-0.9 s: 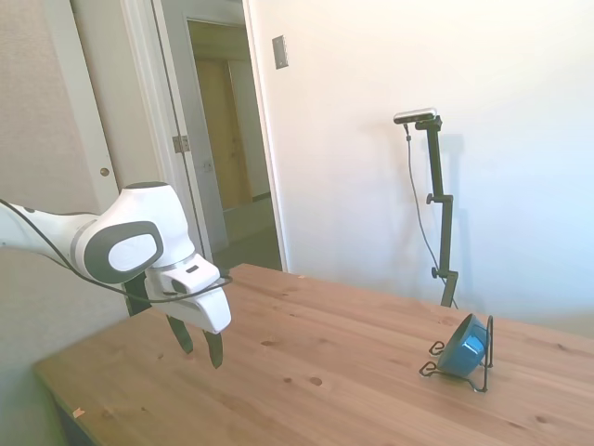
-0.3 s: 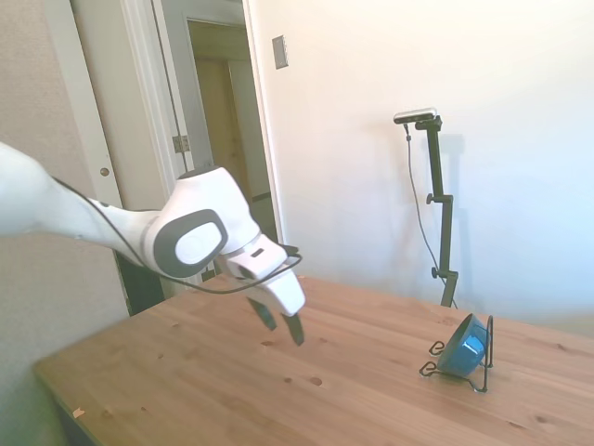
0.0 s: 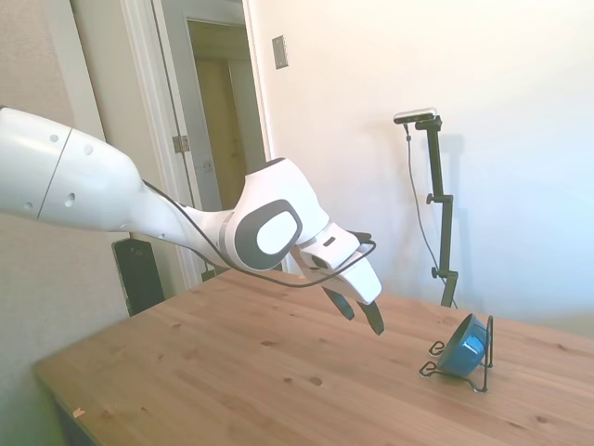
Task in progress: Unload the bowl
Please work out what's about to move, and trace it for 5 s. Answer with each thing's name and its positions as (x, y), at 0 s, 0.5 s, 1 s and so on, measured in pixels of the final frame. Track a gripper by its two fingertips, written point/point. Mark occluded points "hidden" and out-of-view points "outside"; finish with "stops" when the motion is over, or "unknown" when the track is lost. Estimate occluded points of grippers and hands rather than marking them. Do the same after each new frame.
blue bowl: (462, 346) (462, 346) (462, 346) (462, 346) (462, 346) (462, 346) (460, 347) (444, 309) (380, 318) (316, 327) (341, 342)
gripper: (354, 333)/(328, 319) (423, 334)/(398, 320) (466, 342)/(439, 329) (478, 352)/(451, 339) (482, 354)/(458, 343) (478, 353)/(465, 347) (469, 351)/(469, 351) (449, 313)/(449, 313) (362, 323)/(362, 323) (335, 340)/(335, 340) (359, 354)/(359, 354)

